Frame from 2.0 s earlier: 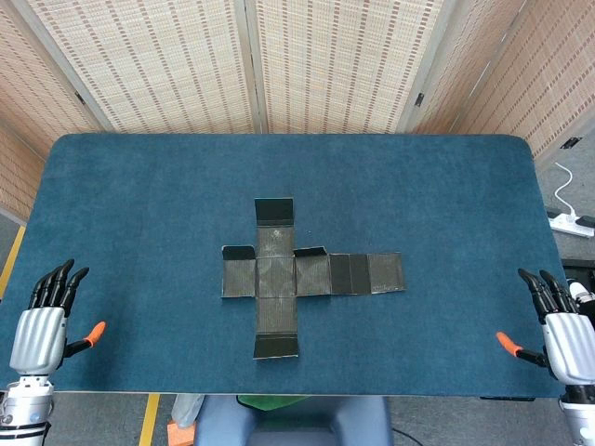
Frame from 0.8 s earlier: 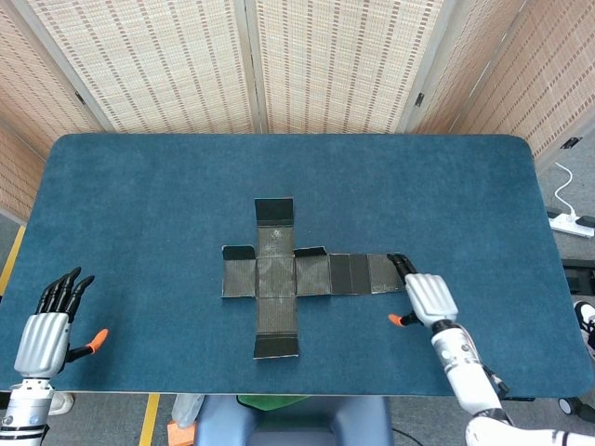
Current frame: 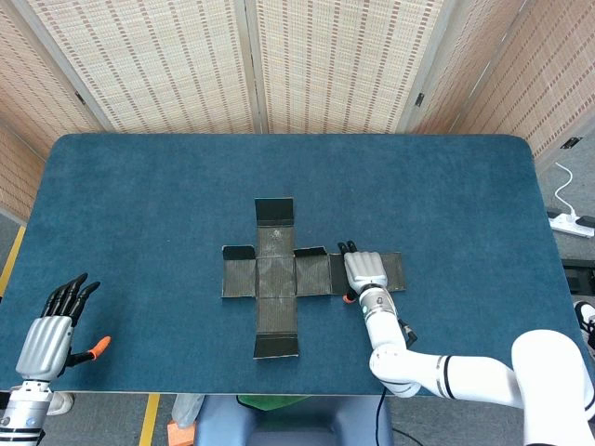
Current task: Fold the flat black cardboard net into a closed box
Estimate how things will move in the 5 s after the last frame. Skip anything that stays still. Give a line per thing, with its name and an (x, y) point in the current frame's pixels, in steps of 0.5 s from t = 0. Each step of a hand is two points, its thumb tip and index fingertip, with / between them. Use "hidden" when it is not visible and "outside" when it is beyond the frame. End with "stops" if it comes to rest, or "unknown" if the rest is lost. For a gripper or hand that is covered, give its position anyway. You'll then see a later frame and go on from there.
black cardboard box net: (297, 276) (297, 276) (297, 276) (297, 276) (295, 272) (289, 270) (284, 276) (283, 278) (282, 281) (277, 285) (276, 287)
left robot hand: (109, 338)/(99, 283) (109, 340)/(99, 285) (109, 343)/(99, 287) (109, 344)/(100, 289) (111, 342)/(101, 286) (135, 308)/(133, 261) (171, 284)/(176, 239) (191, 282)/(198, 232) (217, 295)/(222, 238) (238, 308)/(242, 247) (248, 321)/(256, 260)
right robot hand: (345, 298)/(339, 244) (337, 297)/(332, 245) (337, 297)/(331, 246) (338, 294)/(331, 247) (336, 290)/(329, 245) (327, 288)/(319, 241) (328, 290)/(314, 244) (328, 289)/(311, 245) (320, 286)/(303, 246) (299, 284)/(280, 252) (282, 289)/(264, 263)

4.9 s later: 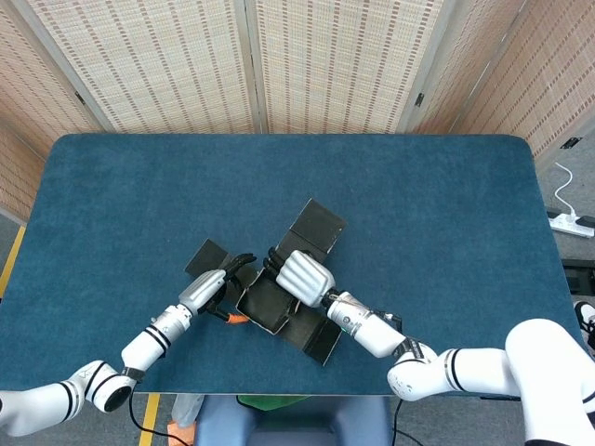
black cardboard box net: (276, 287) (274, 288) (269, 287) (266, 286) (255, 280) (244, 262) (234, 248) (235, 255) (231, 261) (229, 266) (231, 269)
left robot hand: (247, 320)/(256, 257) (249, 327)/(257, 269) (254, 331)/(253, 281) (255, 327)/(251, 280) (244, 320)/(236, 276) (228, 298)/(216, 262) (212, 282)/(204, 249) (214, 292)/(208, 255) (219, 304)/(214, 263) (222, 310)/(216, 267) (227, 320)/(223, 272)
right robot hand: (284, 288)/(266, 262) (277, 293)/(258, 268) (266, 296)/(245, 276) (264, 295)/(240, 276) (287, 294)/(264, 263) (337, 279)/(321, 234) (347, 273)/(340, 219) (311, 273)/(292, 210) (285, 273)/(267, 215) (269, 281)/(246, 233) (265, 300)/(232, 270)

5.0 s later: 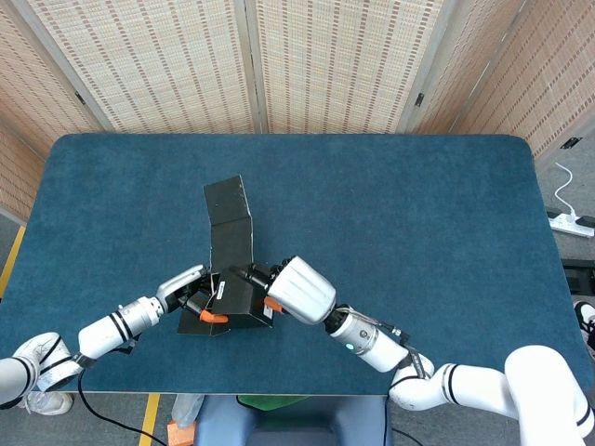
black cardboard box net: (231, 269) (252, 283) (258, 285) (259, 286) (260, 287) (261, 289) (262, 290) (264, 290) (266, 288) stops
left robot hand: (227, 320)/(223, 272) (240, 332)/(238, 282) (250, 333)/(251, 284) (251, 335)/(253, 285) (252, 337)/(254, 287) (252, 340)/(255, 288) (252, 342)/(256, 287) (253, 343)/(257, 286) (253, 342)/(258, 283) (254, 339)/(257, 285) (255, 336)/(257, 285)
right robot hand: (265, 300)/(232, 270) (262, 314)/(240, 297) (261, 321)/(247, 308) (264, 321)/(250, 308) (267, 321)/(254, 309) (269, 323)/(259, 311) (272, 327)/(262, 315) (273, 331)/(260, 320) (276, 334)/(261, 322) (279, 332)/(264, 319) (283, 331)/(269, 319)

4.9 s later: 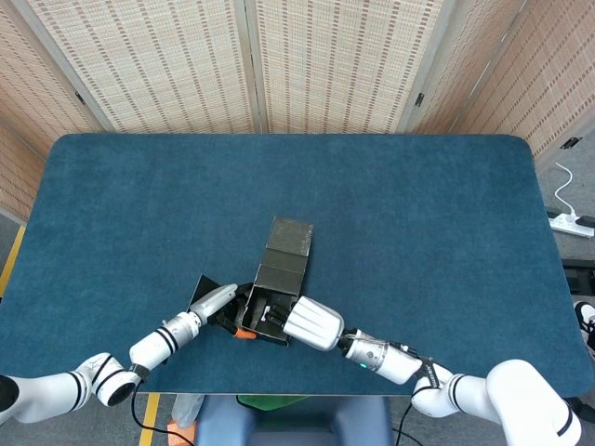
black cardboard box net: (268, 285) (270, 285) (268, 285) (269, 270) (270, 259) (271, 261) (271, 261) (266, 256) (260, 249) (256, 235) (256, 229)
left robot hand: (255, 336)/(257, 284) (255, 336)/(258, 285) (254, 334)/(256, 284) (253, 322)/(256, 272) (252, 312)/(255, 261) (245, 315)/(247, 254) (236, 316)/(236, 250) (228, 315)/(227, 248) (221, 313)/(217, 246) (215, 310)/(206, 261) (221, 334)/(226, 309)
right robot hand: (282, 330)/(267, 317) (286, 336)/(276, 328) (284, 334)/(275, 326) (289, 321)/(268, 305) (299, 312)/(270, 284) (329, 322)/(309, 270) (314, 336)/(316, 279) (293, 319)/(304, 264) (274, 303)/(292, 251) (264, 286)/(286, 241) (270, 279)/(295, 237)

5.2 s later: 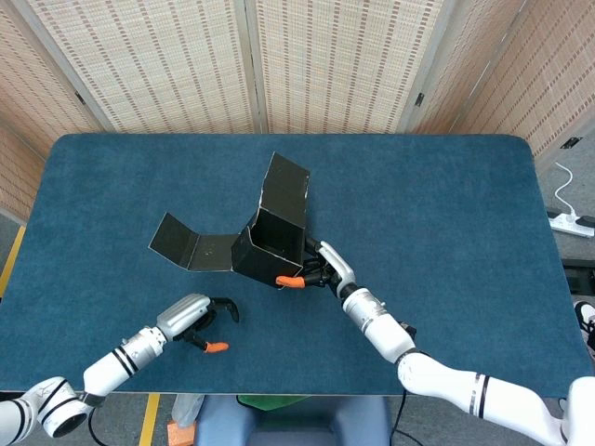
black cardboard box net: (257, 230) (271, 253) (271, 256) (270, 254) (274, 252) (274, 254) (270, 263) (268, 266) (267, 266) (271, 257) (277, 248)
left robot hand: (227, 347)/(237, 320) (207, 298)/(208, 263) (217, 295)/(228, 270) (232, 297)/(247, 270) (244, 299)/(260, 276) (248, 308)/(265, 289) (247, 313)/(264, 296) (245, 315)/(261, 300) (244, 315)/(261, 300) (242, 308)/(266, 288) (230, 301)/(254, 265)
right robot hand: (278, 280)/(302, 239) (289, 305)/(306, 257) (287, 314)/(302, 263) (284, 314)/(298, 263) (284, 309)/(297, 262) (285, 312)/(296, 265) (285, 320)/(292, 271) (284, 325)/(290, 275) (283, 325)/(290, 275) (284, 318)/(294, 267) (287, 309)/(300, 259)

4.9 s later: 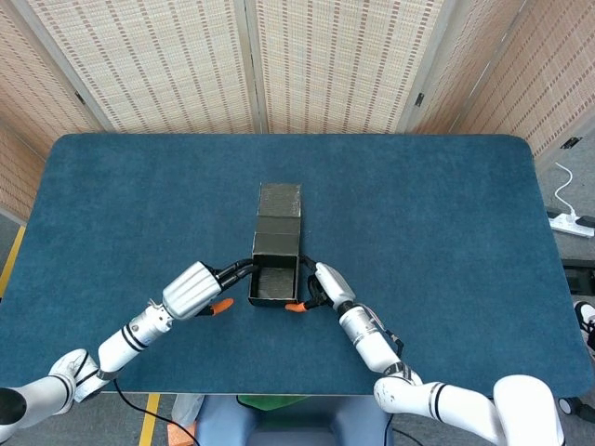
black cardboard box net: (276, 246) (278, 254) (280, 256) (280, 256) (280, 256) (280, 256) (278, 253) (273, 245) (265, 248) (261, 270) (258, 293)
left robot hand: (232, 301)/(258, 268) (226, 302)/(241, 256) (221, 308)/(229, 250) (226, 308)/(229, 255) (239, 310)/(243, 259) (252, 308)/(253, 257) (261, 308)/(257, 259) (259, 302)/(252, 255) (248, 313)/(241, 261) (244, 317)/(238, 265) (238, 312)/(237, 261)
right robot hand: (286, 307)/(300, 257) (288, 319)/(300, 263) (306, 321)/(309, 260) (315, 307)/(315, 246) (304, 291)/(300, 231) (313, 286)/(309, 225) (318, 285)/(315, 227) (327, 285)/(328, 237) (301, 266)/(303, 223) (262, 251)/(263, 216) (248, 278)/(247, 242)

